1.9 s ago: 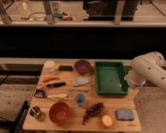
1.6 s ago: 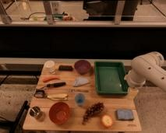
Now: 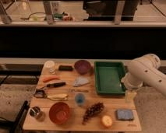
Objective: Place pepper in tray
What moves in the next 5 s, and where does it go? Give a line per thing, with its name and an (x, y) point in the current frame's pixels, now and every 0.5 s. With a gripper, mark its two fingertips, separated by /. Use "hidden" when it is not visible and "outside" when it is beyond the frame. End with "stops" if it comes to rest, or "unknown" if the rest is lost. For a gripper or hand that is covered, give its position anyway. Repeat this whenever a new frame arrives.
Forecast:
robot's right gripper: (128, 99)/(123, 80) (125, 102)/(119, 83) (118, 105)/(111, 85) (114, 108)/(106, 88) (108, 109)/(100, 89) (102, 110)/(92, 90) (97, 109)/(88, 90) (93, 109)/(83, 90) (90, 110)/(79, 91) (85, 110)/(75, 91) (81, 109)/(72, 90)

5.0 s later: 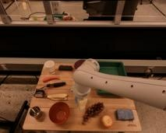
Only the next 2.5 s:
robot's right gripper: (81, 109)/(72, 90) (72, 101)/(64, 84) (59, 96)/(51, 81) (55, 89)/(47, 76) (51, 87)/(45, 74) (54, 88)/(47, 75)

